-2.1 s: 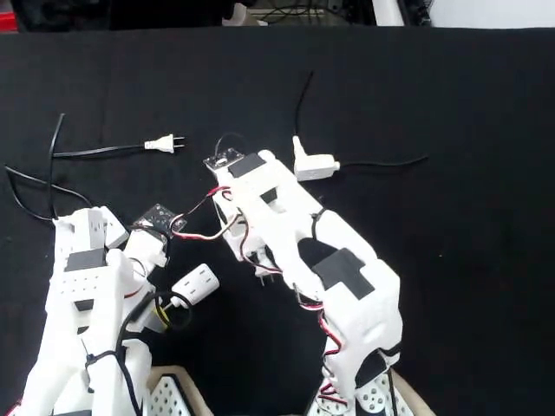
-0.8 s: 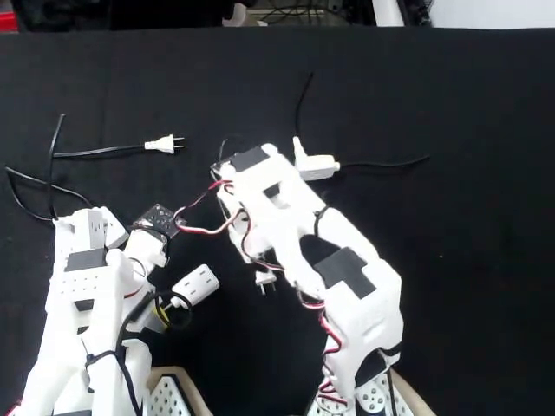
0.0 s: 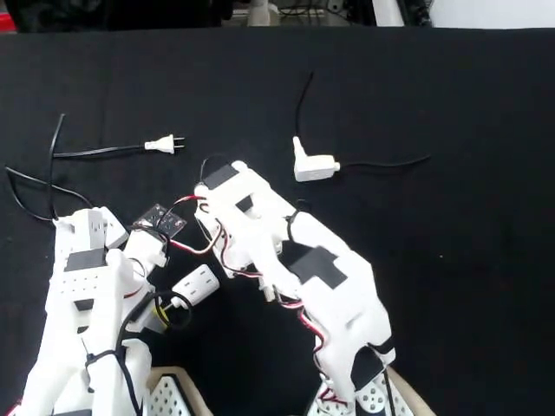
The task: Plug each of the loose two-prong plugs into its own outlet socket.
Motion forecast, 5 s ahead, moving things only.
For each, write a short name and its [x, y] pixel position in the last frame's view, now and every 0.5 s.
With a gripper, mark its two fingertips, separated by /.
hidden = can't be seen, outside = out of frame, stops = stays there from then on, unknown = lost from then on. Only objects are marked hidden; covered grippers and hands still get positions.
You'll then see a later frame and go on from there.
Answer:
white two-prong plug with black cord: [264, 281] [262, 281] [262, 281] [262, 281] [260, 277] hidden [207, 259] [208, 262] [208, 266] hidden hidden
left gripper: [160, 314]/[153, 308] [160, 314]/[153, 308] [160, 314]/[153, 308] [160, 314]/[153, 308] [160, 313]/[153, 307] [161, 306]/[152, 299] [175, 241]/[134, 236] [174, 240]/[125, 234] [174, 239]/[116, 233] [183, 269]/[141, 254] [195, 297]/[178, 272]
right gripper: [279, 288]/[267, 298] [277, 292]/[267, 302] [276, 291]/[267, 300] [275, 290]/[266, 299] [271, 282]/[262, 289] [258, 241]/[248, 250] [211, 263]/[202, 273] [212, 264]/[203, 275] [214, 266]/[204, 277] [278, 228]/[267, 234] [354, 184]/[342, 184]

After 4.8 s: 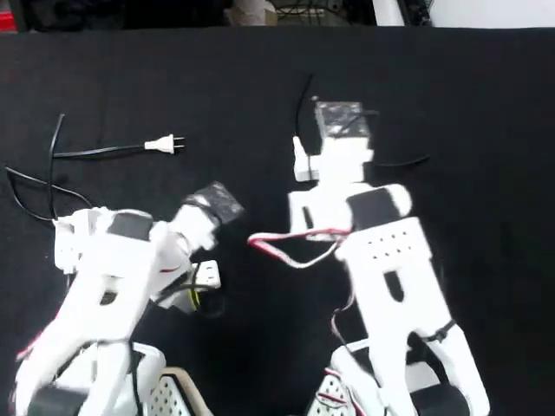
white outlet socket with black cord: [199, 276] [199, 276] [205, 264] [209, 258] [211, 256] [213, 254] [212, 256] [211, 258] stops
left gripper: [193, 298]/[170, 276] [199, 295]/[189, 267] [204, 275]/[192, 258] [197, 272]/[180, 261] [181, 281]/[159, 271] [165, 290]/[139, 282] [164, 292]/[141, 283] [164, 294]/[143, 284] [164, 294]/[143, 284] [164, 294]/[143, 284] [168, 291]/[147, 281]
right gripper: [342, 189]/[329, 191] [374, 176]/[361, 175] [374, 176]/[361, 175] [344, 187]/[332, 189] [294, 206]/[283, 211] [245, 225]/[234, 234] [234, 233]/[225, 242] [227, 239]/[217, 248] [229, 241]/[219, 251] [232, 246]/[223, 256] [238, 236]/[223, 249]

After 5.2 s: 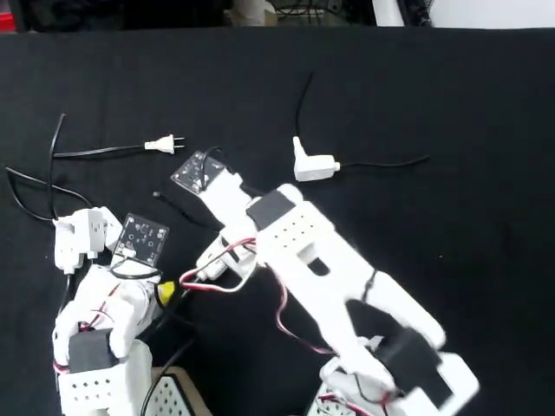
white two-prong plug with black cord: [225, 237] [225, 242] hidden hidden hidden hidden hidden [96, 247] [99, 250] hidden [99, 251]
white outlet socket with black cord: [214, 259] [218, 257] [200, 256] [183, 256] [157, 256] [110, 259] [112, 258] [114, 257] [121, 257] stops
left gripper: [171, 289]/[149, 279] [204, 281]/[180, 266] [197, 272]/[172, 260] [191, 264]/[164, 254] [174, 258]/[146, 251] [123, 259]/[93, 259] [102, 265]/[69, 270] [81, 292]/[42, 294] [114, 261]/[66, 265] [148, 231]/[91, 231] [135, 215]/[89, 222]
right gripper: [243, 231]/[224, 246] [368, 212]/[345, 217] [370, 221]/[350, 224] [373, 229]/[355, 232] [375, 236]/[359, 237] [371, 234]/[355, 236] [355, 229]/[339, 232] [351, 230]/[335, 233] stops

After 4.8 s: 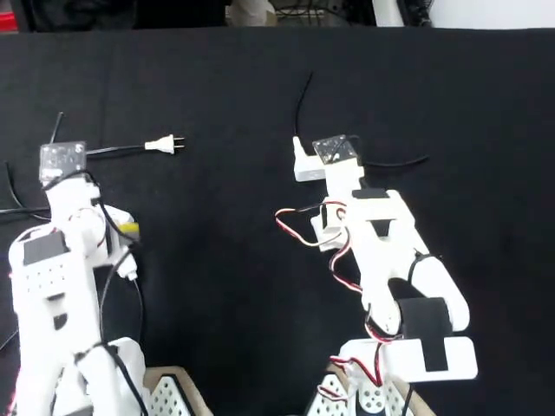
white outlet socket with black cord: [112, 219] [115, 218] [113, 219] [116, 219] hidden hidden hidden [196, 246] [201, 264] stops
left gripper: [137, 225]/[87, 228] [132, 199]/[94, 213] [120, 205]/[96, 229] [123, 206]/[103, 228] [160, 197]/[136, 206] [188, 205]/[161, 209] [201, 228]/[171, 233] [216, 243]/[179, 245] [218, 242]/[175, 232] [188, 249]/[164, 220] [171, 267]/[168, 232]

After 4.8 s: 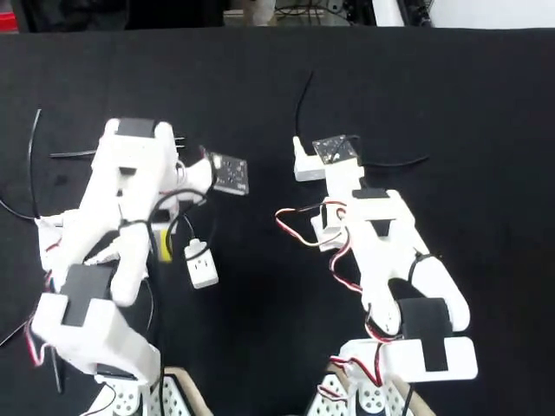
white outlet socket with black cord: [201, 264] [201, 264] [213, 260] [233, 261] [238, 262] [238, 262] hidden [238, 260] stops
left gripper: [165, 261]/[161, 225] [180, 276]/[179, 241] [202, 287]/[201, 252] [217, 284]/[204, 255] [211, 263]/[195, 240] [212, 282]/[209, 251] [219, 294]/[221, 260] [225, 293]/[219, 263] [212, 291]/[196, 265] [169, 252]/[140, 244] [139, 266]/[109, 262]
right gripper: [349, 231]/[334, 235] [349, 231]/[334, 235] [349, 231]/[334, 235] [349, 231]/[334, 235] [349, 231]/[334, 235] [349, 231]/[334, 235] [349, 231]/[334, 235] [349, 231]/[334, 235] [346, 229]/[331, 233] [316, 210]/[301, 216] [230, 158]/[217, 166]

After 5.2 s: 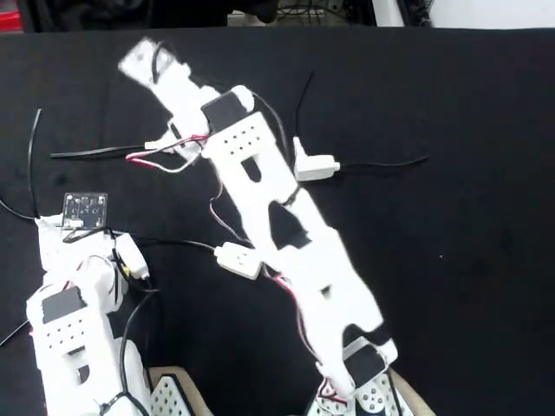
white two-prong plug with black cord: [161, 144] [161, 144] [161, 144] [161, 144] [161, 144] [162, 148] [163, 162] [177, 189] [213, 224] [250, 255] [285, 285]
left gripper: [127, 271]/[97, 269] [141, 198]/[107, 204] [156, 125]/[117, 139] [153, 128]/[125, 145] [151, 132]/[134, 152] [149, 137]/[140, 156] [152, 148]/[144, 162] [172, 172]/[162, 181] [215, 205]/[203, 211] [257, 236]/[243, 238] [296, 265]/[280, 263]
right gripper: [196, 137]/[183, 146] [220, 129]/[207, 137] [245, 121]/[231, 129] [256, 159]/[243, 168] [267, 197]/[255, 206] [275, 224]/[263, 234] [276, 231]/[264, 240] [282, 229]/[270, 239] [327, 223]/[314, 230] [395, 230]/[380, 231] [431, 262]/[417, 259]

